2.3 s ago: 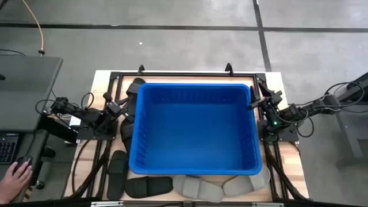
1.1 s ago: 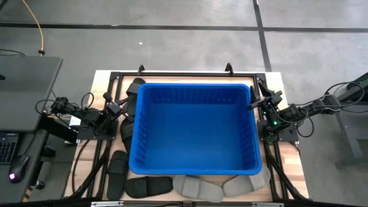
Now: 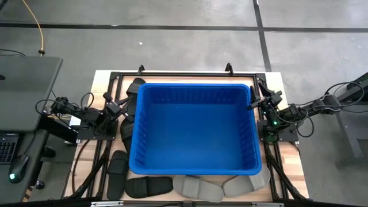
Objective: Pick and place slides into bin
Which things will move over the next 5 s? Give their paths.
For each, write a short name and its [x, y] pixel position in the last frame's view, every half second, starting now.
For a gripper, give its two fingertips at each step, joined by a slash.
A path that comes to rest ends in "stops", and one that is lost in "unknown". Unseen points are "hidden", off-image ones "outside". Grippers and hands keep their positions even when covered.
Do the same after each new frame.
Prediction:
left gripper: [132, 97]/[133, 121] [128, 91]/[132, 118] [122, 87]/[120, 94] [118, 86]/[117, 89] [120, 87]/[119, 90] [121, 88]/[121, 90] [122, 89]/[123, 91] [126, 94]/[126, 95] [129, 96]/[129, 98] [131, 99]/[131, 101] [135, 104]/[135, 106]
right gripper: [251, 86]/[259, 83] [251, 86]/[259, 83] [254, 85]/[258, 82] [240, 86]/[240, 82] [230, 126]/[232, 118] [221, 166]/[223, 154] [212, 206]/[215, 190] [224, 202]/[219, 191] [236, 199]/[230, 189] [239, 197]/[234, 187] [237, 194]/[233, 185]

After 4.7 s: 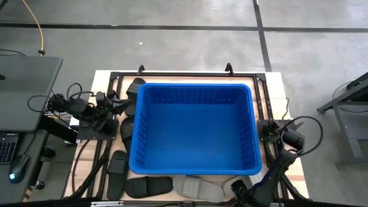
light gray slide: [247, 182] [247, 182] [247, 182] [247, 182] [246, 182] [246, 185] [244, 192] [232, 197] [217, 200] [202, 204] [190, 168]
left gripper: [132, 101]/[132, 102] [135, 104]/[135, 106] [135, 106]/[135, 108] [137, 108]/[137, 110] [137, 108]/[137, 110] [137, 108]/[137, 111] [137, 109]/[137, 111] [137, 109]/[137, 111] [137, 110]/[137, 112] [137, 110]/[137, 113] [137, 113]/[137, 115]
right gripper: [238, 196]/[235, 186] [238, 195]/[235, 186] [241, 193]/[239, 184] [244, 189]/[242, 180] [244, 187]/[243, 180] [244, 189]/[243, 183] [244, 194]/[243, 190] [233, 198]/[232, 194] [219, 201]/[217, 197] [204, 205]/[203, 201] [193, 166]/[193, 160]

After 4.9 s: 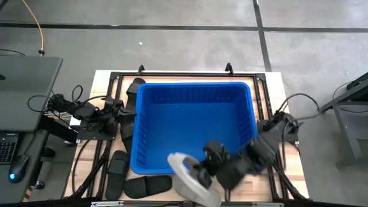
light gray slide: [187, 176] [200, 137] [198, 113] [207, 124] [217, 124] [217, 127] [223, 127] [221, 131] [220, 131] [220, 131] [218, 135]
left gripper: [137, 113]/[137, 116] [137, 112]/[137, 114] [133, 103]/[133, 105] [131, 96]/[131, 98] stops
right gripper: [191, 174]/[190, 167] [202, 135]/[201, 129] [200, 113]/[200, 108] [205, 121]/[205, 117] [214, 124]/[214, 119] [214, 126]/[214, 122] [218, 126]/[218, 121] [218, 128]/[218, 123] [217, 128]/[217, 123] [217, 129]/[217, 121] [216, 131]/[216, 119]

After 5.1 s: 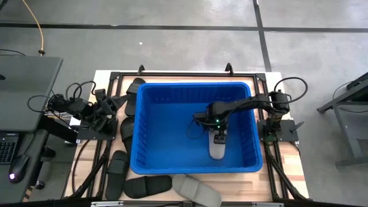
right gripper: [216, 131]/[216, 118] [211, 127]/[211, 114] [205, 121]/[205, 108] [202, 145]/[200, 130] [201, 195]/[203, 181] outside outside [195, 201]/[191, 193] [194, 199]/[191, 192] [192, 195]/[189, 190] outside

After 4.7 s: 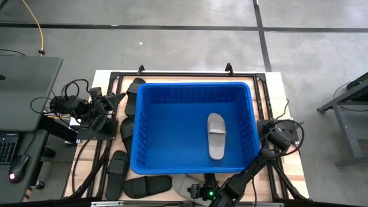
light gray slide: [195, 191] [200, 196] [205, 202] [206, 203] [203, 188] [198, 150] [188, 119] [176, 108] [163, 97] [155, 91] [152, 94]
left gripper: [126, 93]/[126, 94] [126, 93]/[126, 94] [125, 93]/[125, 94] [124, 92]/[124, 94] [122, 91]/[122, 92] [125, 91]/[125, 93] [131, 93]/[131, 97] [138, 98]/[139, 104] [144, 104]/[147, 111] [148, 108]/[152, 115] [148, 110]/[151, 114]
right gripper: [190, 193]/[187, 189] outside outside outside outside [195, 160]/[193, 156] [185, 127]/[183, 122] [173, 113]/[171, 109] [160, 100]/[158, 95] [151, 94]/[149, 90] [147, 99]/[145, 95]

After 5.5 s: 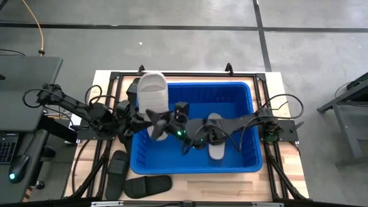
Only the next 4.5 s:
light gray slide: [154, 105] [153, 116] [157, 122] [158, 115] [167, 117] [176, 121] [176, 124] [179, 124] [193, 126] [208, 129]
left gripper: [151, 121]/[153, 124] [148, 131]/[150, 133] [148, 136]/[150, 138] [151, 130]/[153, 131] [159, 131]/[161, 133] [167, 135]/[169, 136] [168, 136]/[170, 137] [167, 136]/[170, 137] [167, 133]/[170, 133] [166, 131]/[170, 130]
right gripper: [152, 136]/[147, 110] [179, 141]/[173, 118] [211, 135]/[198, 116] [220, 123]/[204, 111] [223, 114]/[210, 102] [223, 108]/[213, 97] [209, 113]/[199, 103] [195, 108]/[188, 101] [204, 108]/[198, 103] [212, 109]/[208, 106]

